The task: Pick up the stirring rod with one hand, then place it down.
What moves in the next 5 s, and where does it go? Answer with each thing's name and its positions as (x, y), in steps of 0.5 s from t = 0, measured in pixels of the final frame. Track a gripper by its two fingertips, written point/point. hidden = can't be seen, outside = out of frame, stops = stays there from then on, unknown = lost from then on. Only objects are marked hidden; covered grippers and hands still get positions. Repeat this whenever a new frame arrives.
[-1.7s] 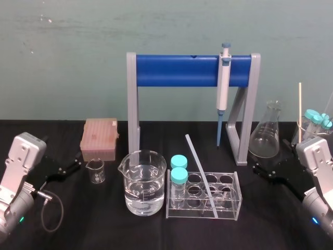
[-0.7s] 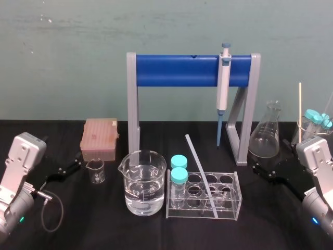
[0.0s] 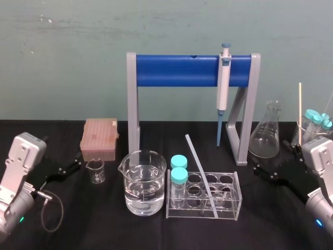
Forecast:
translucent white stirring rod: (202, 176) (202, 176) (202, 176) (202, 176) (202, 176) (202, 176) (202, 176) (202, 176) (203, 173) (208, 164) (227, 129)
robot's right gripper: (253, 157)/(282, 143) (253, 157)/(282, 142) (239, 174)/(265, 156) (202, 173)/(224, 153) (182, 159)/(204, 144) (173, 158)/(195, 144) (174, 157)/(194, 144) (180, 153)/(190, 147) (185, 152)/(188, 150) (195, 138)/(197, 137) (222, 100)/(224, 98)

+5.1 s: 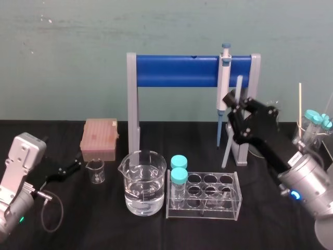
translucent white stirring rod: (232, 122) (243, 115) (242, 117) (240, 119) (237, 120) (236, 121) (236, 121) (235, 122) (234, 123) (233, 124) (229, 134)
robot's right gripper: (227, 92)/(230, 90) (237, 86)/(240, 84) (238, 88)/(240, 86) (233, 90)/(236, 88) (230, 92)/(233, 90) (230, 93)/(232, 91) (229, 93)/(231, 91) (228, 94)/(231, 92) (227, 95)/(229, 93) (225, 96)/(228, 94) (221, 103)/(223, 101)

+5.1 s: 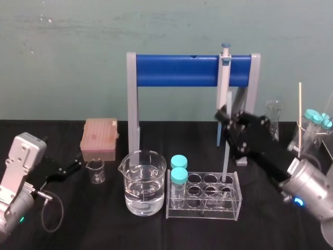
translucent white stirring rod: (227, 137) (219, 155) (214, 161) (208, 167) (205, 171) (204, 173) (202, 176) stops
robot's right gripper: (217, 113)/(219, 110) (208, 131)/(210, 129) (199, 128)/(201, 126) (194, 142)/(195, 140) (191, 150)/(193, 148) (190, 150)/(192, 148) (186, 152)/(193, 145) (181, 156)/(197, 140) (205, 163)/(225, 144) (263, 154)/(292, 147) (266, 155)/(295, 148)

